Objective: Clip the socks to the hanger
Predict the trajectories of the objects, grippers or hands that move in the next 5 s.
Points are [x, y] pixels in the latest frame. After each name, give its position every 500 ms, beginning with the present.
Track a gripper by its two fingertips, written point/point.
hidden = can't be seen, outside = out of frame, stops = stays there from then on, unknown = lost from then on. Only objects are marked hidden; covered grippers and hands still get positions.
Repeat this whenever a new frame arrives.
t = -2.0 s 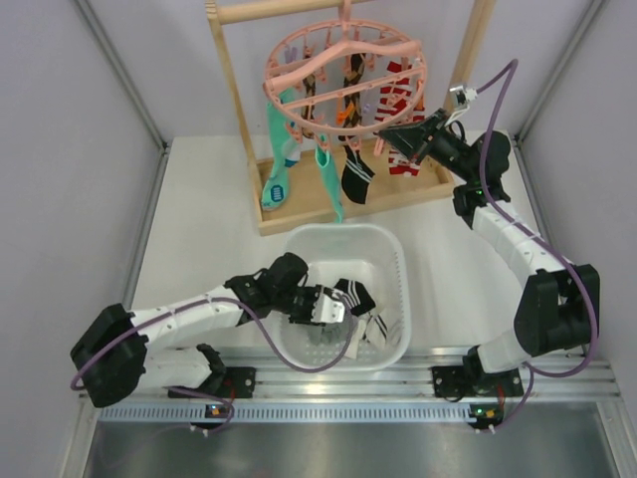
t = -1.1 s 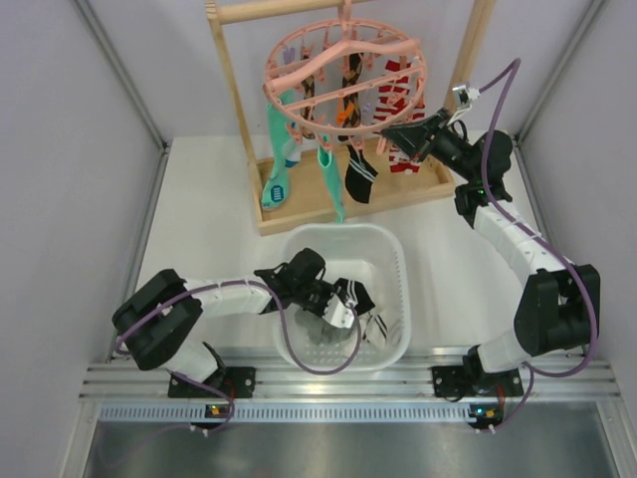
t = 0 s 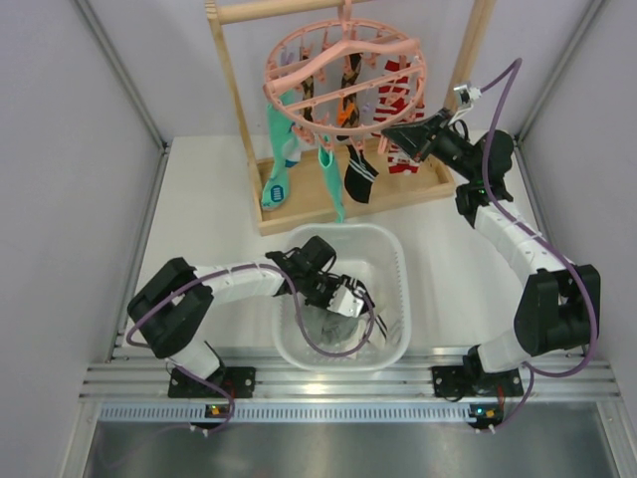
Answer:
black sock with white stripes: [354, 297] [354, 297] [357, 297] [358, 298] [358, 294] [384, 249] [400, 222] [384, 207] [382, 197] [358, 261] [360, 284]
round pink clip hanger: [345, 78] [345, 78] [345, 78] [345, 78] [345, 78] [345, 78] [348, 74] [358, 54] [344, 72] [350, 80] [347, 75]
robot's left gripper: [339, 300]/[336, 307] [340, 297]/[336, 305] [341, 284]/[337, 293] [336, 295]/[335, 297] [348, 279]/[348, 279] [377, 228]/[377, 228] [387, 208]/[387, 208] [374, 193]/[374, 193] [368, 184]/[368, 184] [349, 238]/[354, 250] [358, 177]/[371, 194]
robot's right gripper: [385, 129]/[385, 128] [386, 129]/[386, 128] [386, 129]/[386, 129] [386, 129]/[387, 129] [387, 127]/[387, 127] [387, 122]/[388, 122] stops

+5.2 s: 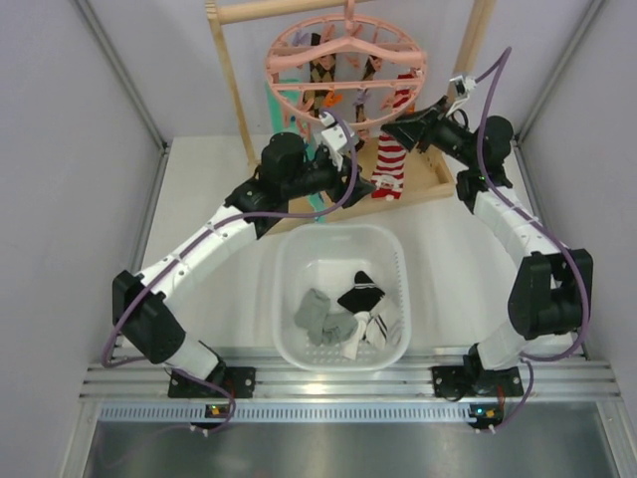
round pink clip hanger: [346, 74] [350, 73] [357, 73] [359, 76] [359, 76] [357, 76] [353, 74] [356, 75] [361, 77] stops
robot's left gripper: [362, 170]/[375, 186] [362, 150]/[378, 168] [363, 135]/[381, 156] [360, 146]/[375, 167] [367, 130]/[382, 153] [380, 133]/[394, 154] [382, 126]/[396, 142] [384, 129]/[391, 136] [382, 134]/[388, 140] stops

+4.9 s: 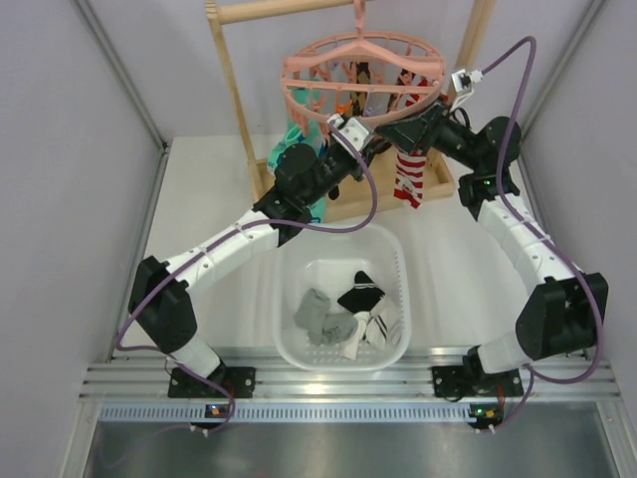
black sock with white stripes: [361, 293] [361, 293] [361, 293] [361, 293] [361, 293] [361, 293] [361, 293] [370, 279] [385, 245] [380, 222] [374, 200]
robot's left gripper: [380, 135]/[385, 140] [377, 136]/[383, 141] [342, 139]/[362, 162] [333, 247]/[332, 269] [354, 282]/[348, 293] [363, 286]/[356, 294] [363, 288]/[360, 291] [367, 277]/[367, 277] [384, 218]/[384, 218] [374, 187]/[374, 187] [368, 173]/[368, 173]

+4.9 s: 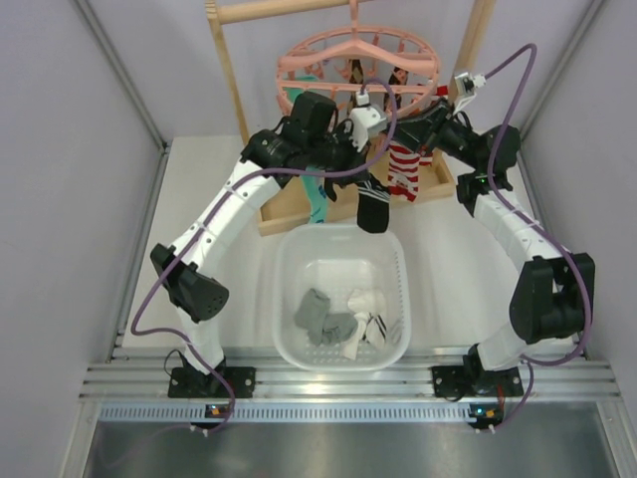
black sock with white stripes: [372, 204] [380, 182] [376, 181] [376, 180] [377, 178] [380, 179] [379, 178] [378, 177] [369, 174] [366, 181] [368, 179]
round pink clip hanger: [358, 79] [361, 76] [362, 76] [362, 76] [363, 76] [368, 72] [371, 70] [376, 68] [374, 70] [369, 74] [362, 74]
robot's left gripper: [368, 177]/[368, 177] [370, 165]/[370, 165] [368, 158]/[368, 158] [370, 155]/[370, 155] [371, 152]/[371, 152] [373, 154]/[373, 154] [373, 153]/[373, 153] [376, 151]/[376, 151] [372, 147]/[372, 147] [377, 144]/[377, 144] [377, 144]/[377, 144]

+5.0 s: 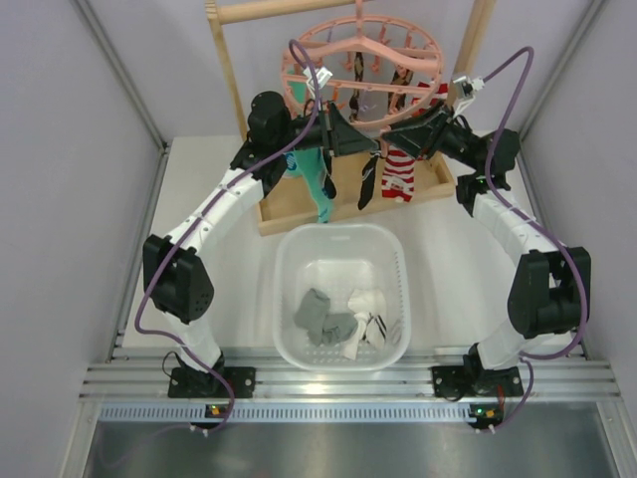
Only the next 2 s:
black sock with white stripes: [368, 179] [369, 177] [376, 164] [361, 173] [370, 162]
robot's left gripper: [377, 144]/[377, 144] [375, 148]/[375, 148] [352, 163]/[363, 168] [290, 190]/[318, 204] [213, 235]/[248, 244]
robot's right gripper: [381, 134]/[382, 128] [382, 138]/[385, 125] [383, 161]/[387, 151] [406, 188]/[421, 170] [425, 224]/[453, 208]

